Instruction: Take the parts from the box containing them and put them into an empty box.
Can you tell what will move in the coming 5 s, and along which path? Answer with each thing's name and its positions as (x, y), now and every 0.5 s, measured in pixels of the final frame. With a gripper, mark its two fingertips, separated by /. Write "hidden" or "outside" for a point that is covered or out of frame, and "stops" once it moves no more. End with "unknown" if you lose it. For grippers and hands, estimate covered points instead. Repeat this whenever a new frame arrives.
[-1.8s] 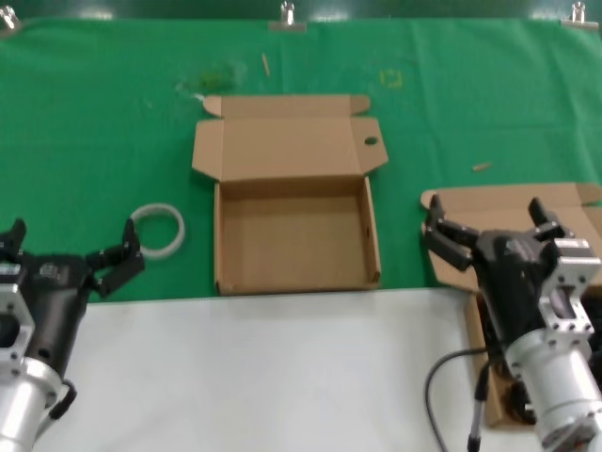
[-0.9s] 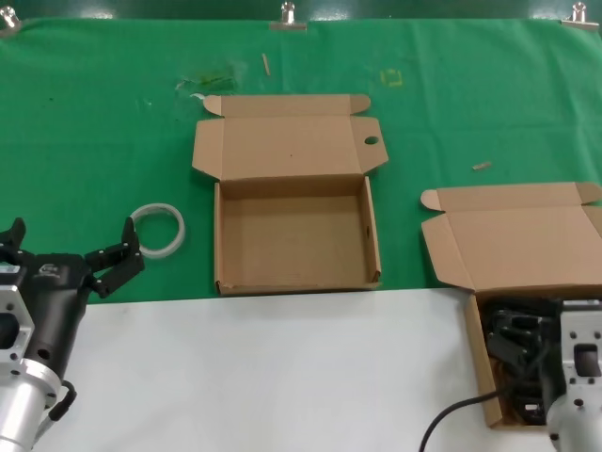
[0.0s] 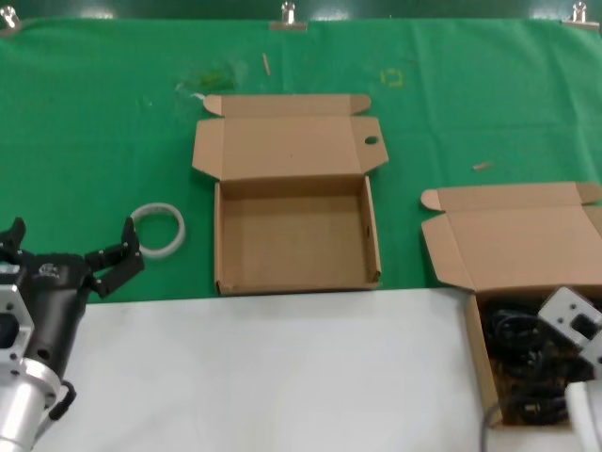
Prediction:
bundled black power cable: (555, 330) (555, 330) (555, 330) (555, 330) (555, 330) (555, 330) (555, 330) (557, 330) (558, 314) (543, 282) (455, 219)
robot's right gripper: (579, 352)/outside outside outside outside outside outside (600, 335)/outside outside outside (598, 291)/outside (504, 228)/(511, 221)

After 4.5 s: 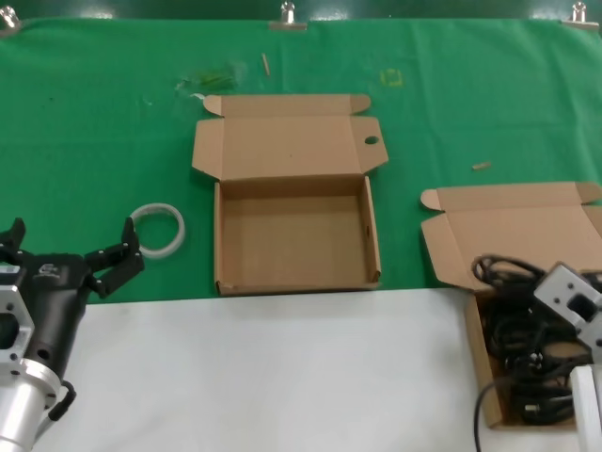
bundled black power cable: (543, 282) (455, 219) (346, 196) (260, 199) (274, 203) (274, 211) (268, 227) (279, 239) stops
robot's right gripper: (598, 291)/outside (504, 228)/(511, 221) (384, 202)/(390, 195) (309, 207)/(315, 201) (354, 227)/(360, 221) (303, 210)/(309, 204) (299, 214)/(314, 200) (289, 227)/(327, 191) (290, 227)/(350, 180) (316, 204)/(401, 166) (350, 184)/(444, 162)

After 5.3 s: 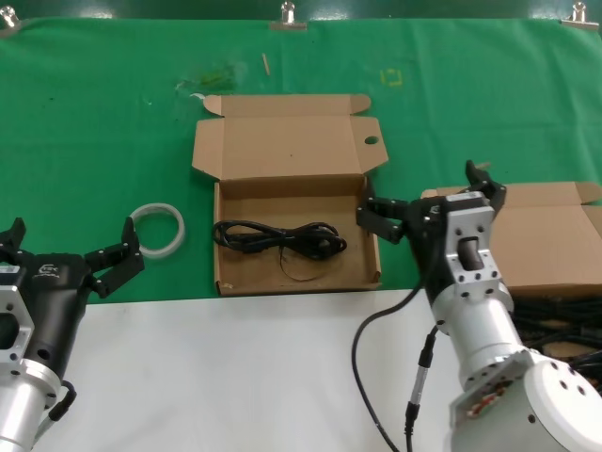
robot's right gripper: (371, 179)/(468, 165) (405, 180)/(501, 178) (432, 194)/(526, 200) stops

